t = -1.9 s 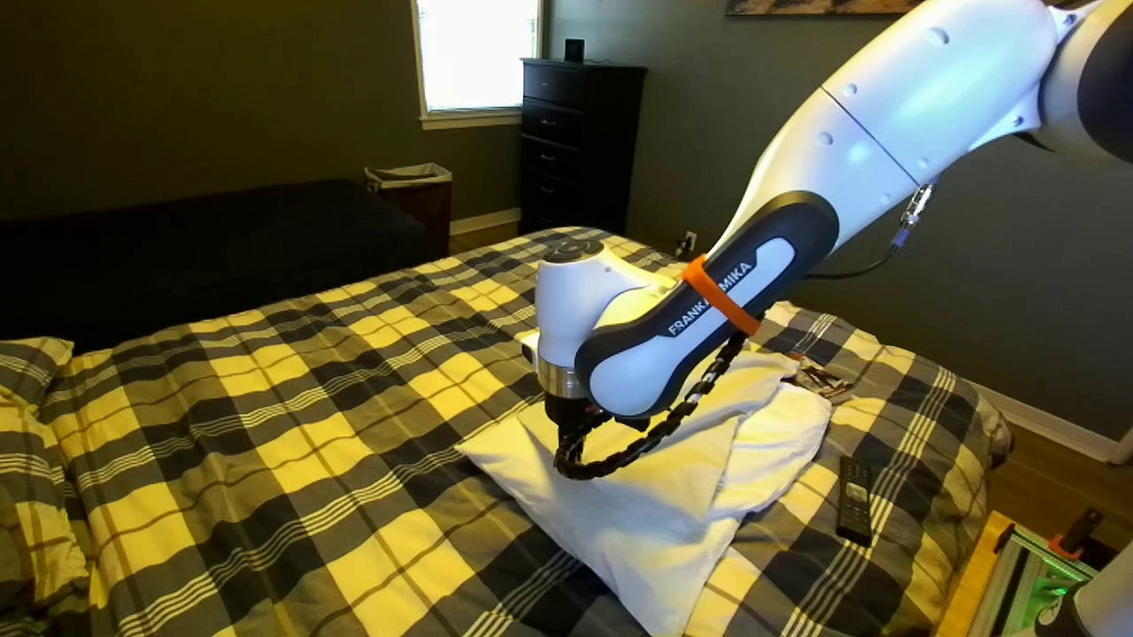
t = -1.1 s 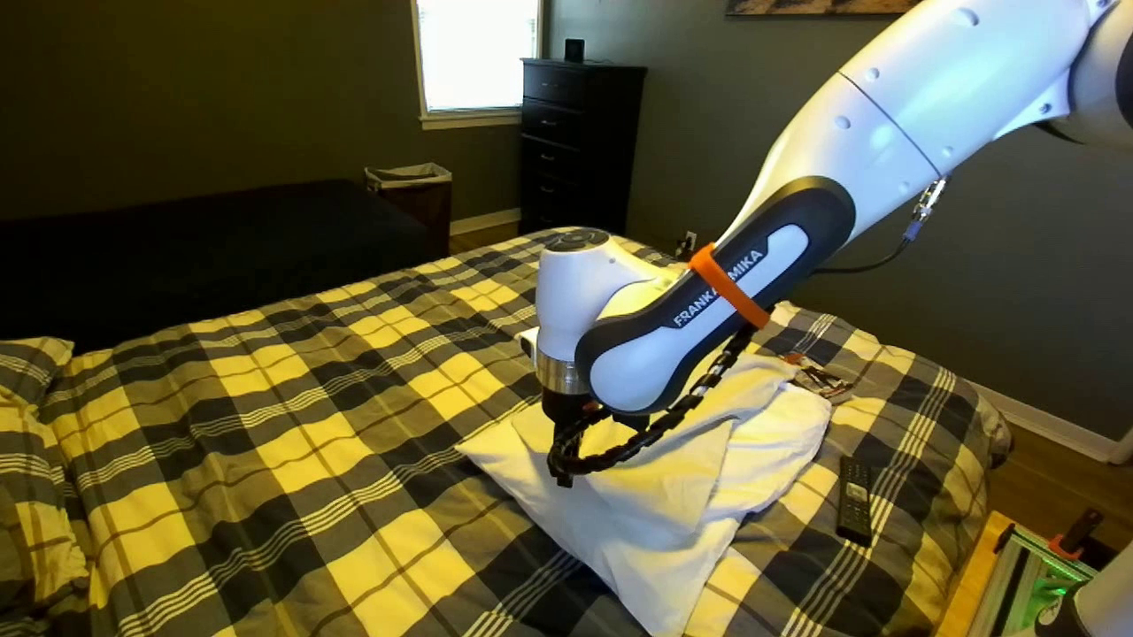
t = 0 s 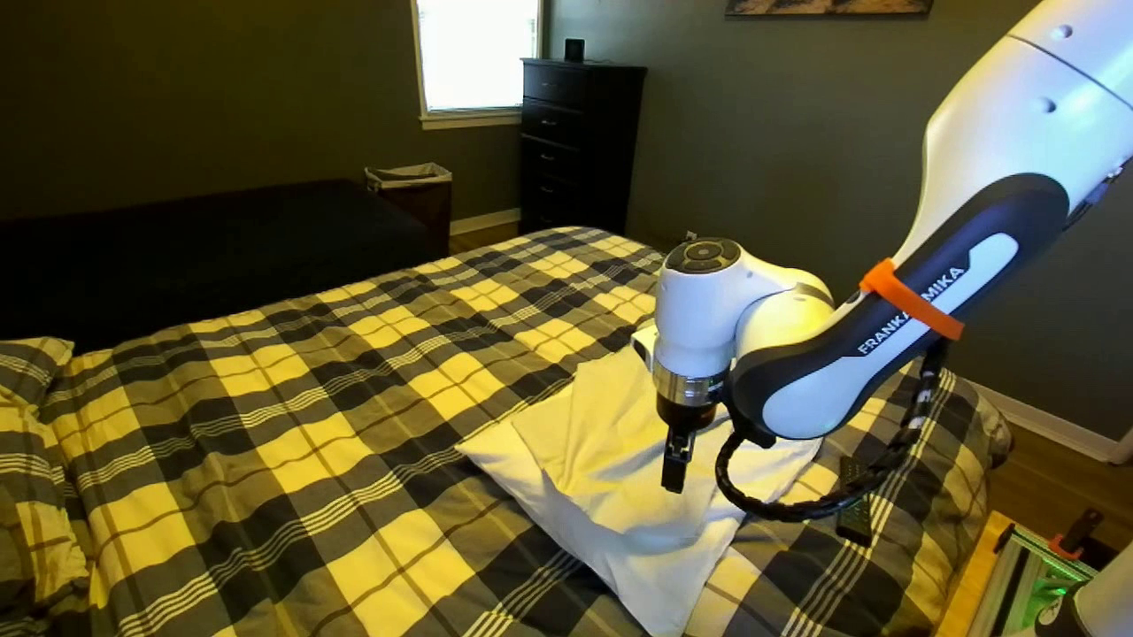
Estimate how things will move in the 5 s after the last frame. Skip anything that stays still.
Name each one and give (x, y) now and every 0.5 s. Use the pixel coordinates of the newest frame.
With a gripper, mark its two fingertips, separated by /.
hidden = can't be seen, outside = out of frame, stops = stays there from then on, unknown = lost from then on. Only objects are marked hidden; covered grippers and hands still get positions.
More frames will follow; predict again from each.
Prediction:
gripper: (684, 438)/(674, 487) (696, 443)/(685, 490) (694, 454)/(680, 501) (711, 463)/(694, 507) (725, 476)/(709, 520) (715, 489)/(699, 535) (707, 500)/(690, 550) (696, 494)/(677, 544) (686, 502)/(674, 529) (672, 514)/(671, 514) (670, 530)/(669, 531)

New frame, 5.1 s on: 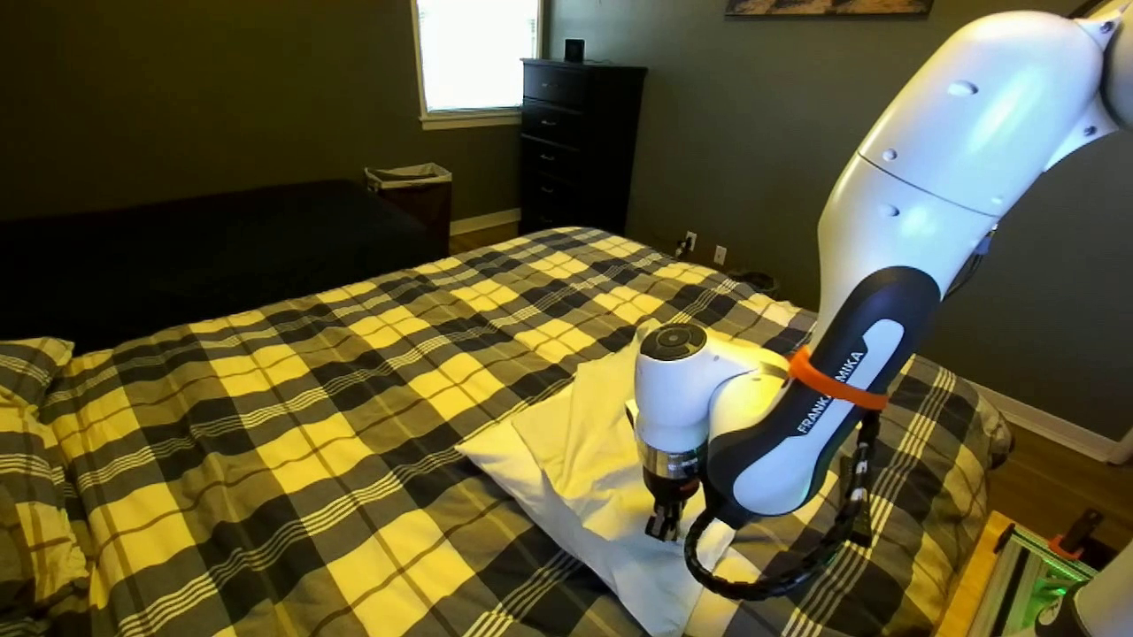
gripper: (670, 533)/(670, 534) (667, 553)/(667, 554) (680, 571)/(680, 572) (699, 585)/(699, 586) (710, 596)/(709, 597) (715, 555)/(706, 581) (767, 482)/(740, 532) (773, 476)/(744, 526) (797, 435)/(757, 469) (844, 394)/(794, 407) (884, 398)/(830, 396)

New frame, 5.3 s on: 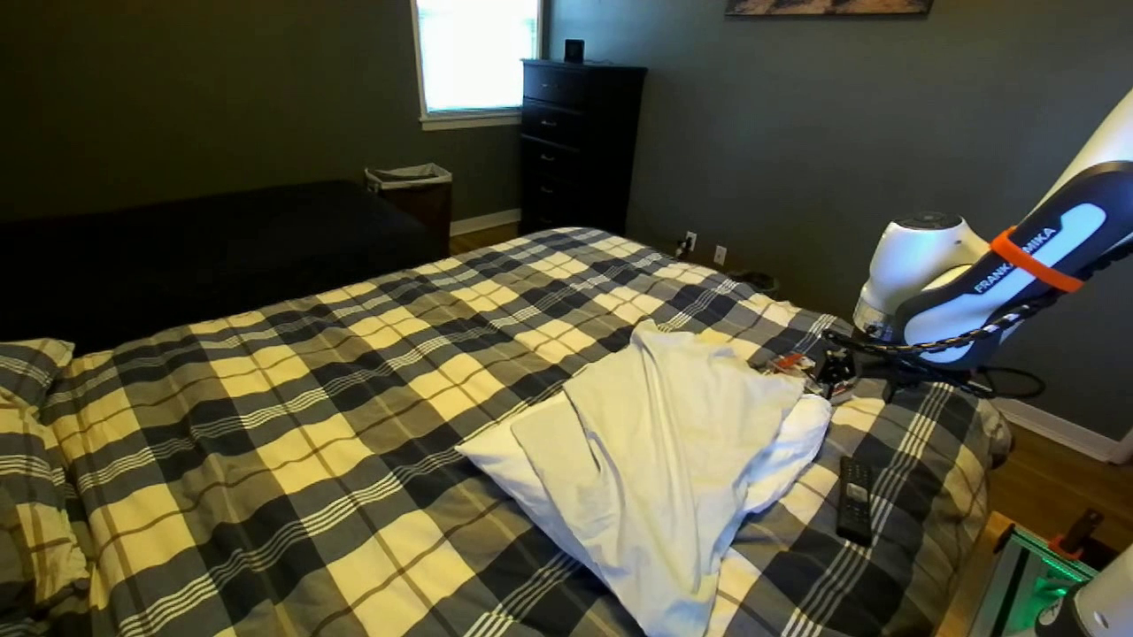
gripper: (883, 398)/(829, 396) (870, 392)/(819, 383) (837, 391)/(791, 379) (825, 399)/(782, 387) (810, 403)/(777, 393) (796, 402)/(788, 399) (800, 399)/(800, 399) (819, 397)/(818, 397) (833, 401)/(832, 400) (842, 402)/(841, 401) (848, 404)/(847, 403)

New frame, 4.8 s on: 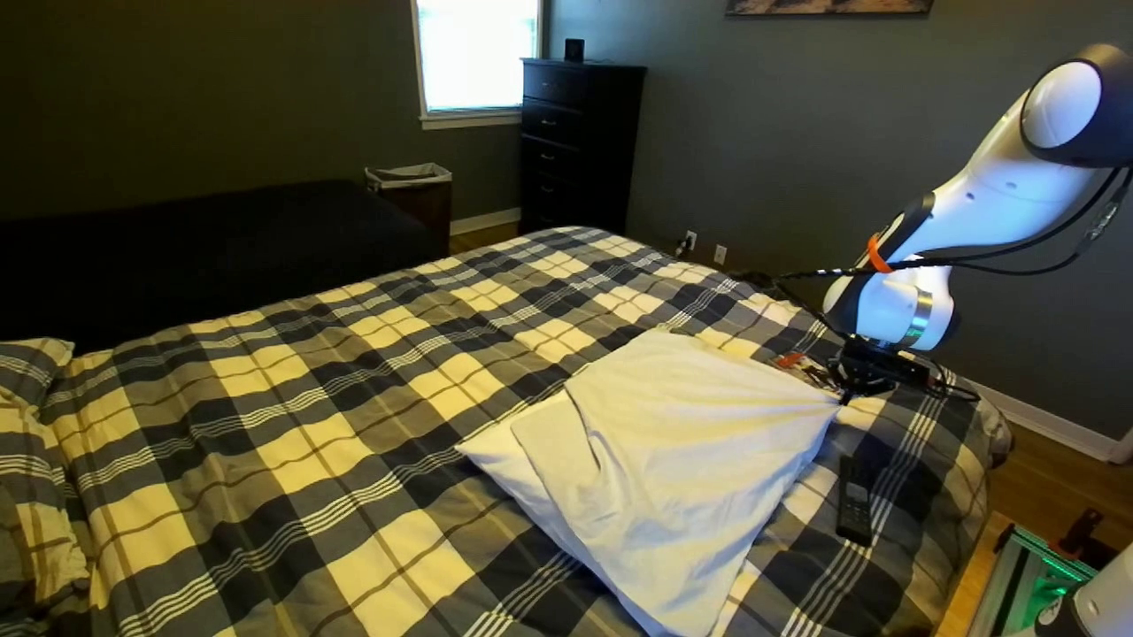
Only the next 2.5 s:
gripper: (845, 403)/(844, 403) (855, 403)/(845, 399) (885, 373)/(848, 363) (882, 341)/(837, 343) (851, 303)/(812, 317) (819, 277)/(784, 296)

